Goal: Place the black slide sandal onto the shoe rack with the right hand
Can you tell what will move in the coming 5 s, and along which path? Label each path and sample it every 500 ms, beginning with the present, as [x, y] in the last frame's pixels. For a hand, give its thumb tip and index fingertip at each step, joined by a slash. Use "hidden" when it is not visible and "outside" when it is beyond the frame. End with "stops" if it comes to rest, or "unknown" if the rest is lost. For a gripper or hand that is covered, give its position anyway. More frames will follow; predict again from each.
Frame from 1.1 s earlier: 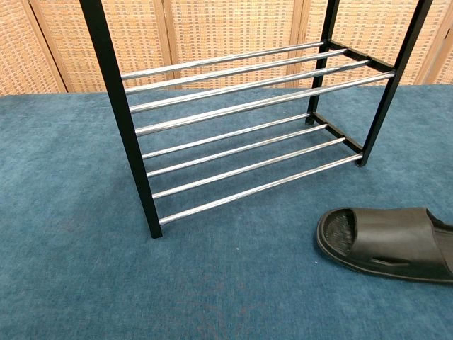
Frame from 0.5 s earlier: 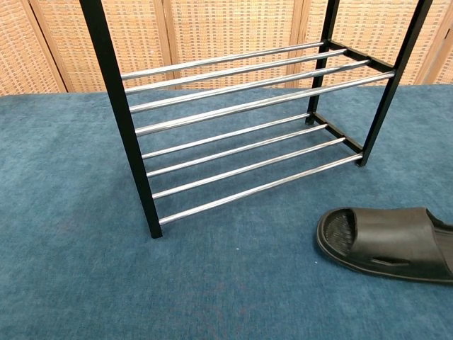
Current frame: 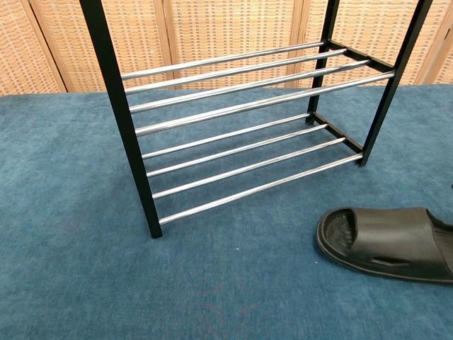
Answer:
black slide sandal: [412, 246] [413, 246] [411, 246] [400, 232] [380, 203] [353, 169] [317, 151] [310, 141] [314, 132] [311, 134] [309, 142]
right robot hand: [452, 244]/[452, 186] [452, 268]/[437, 203] [452, 279]/[433, 215] [452, 272]/[430, 212] [433, 245]/[412, 186] [399, 211]/[387, 154] [347, 192]/[350, 143] [327, 178]/[344, 137] [327, 167]/[349, 134] [322, 164]/[347, 125] [318, 165]/[351, 116]

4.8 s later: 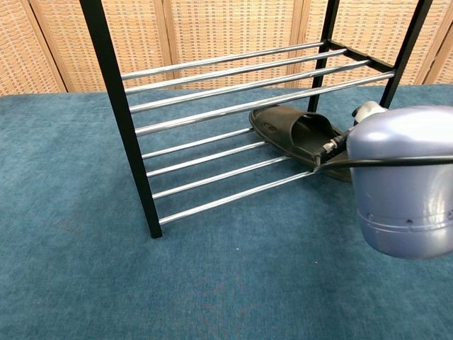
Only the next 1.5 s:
right robot hand: [316, 166]/[347, 117] [322, 165]/[355, 116] [338, 176]/[355, 121] [369, 193]/[365, 135]

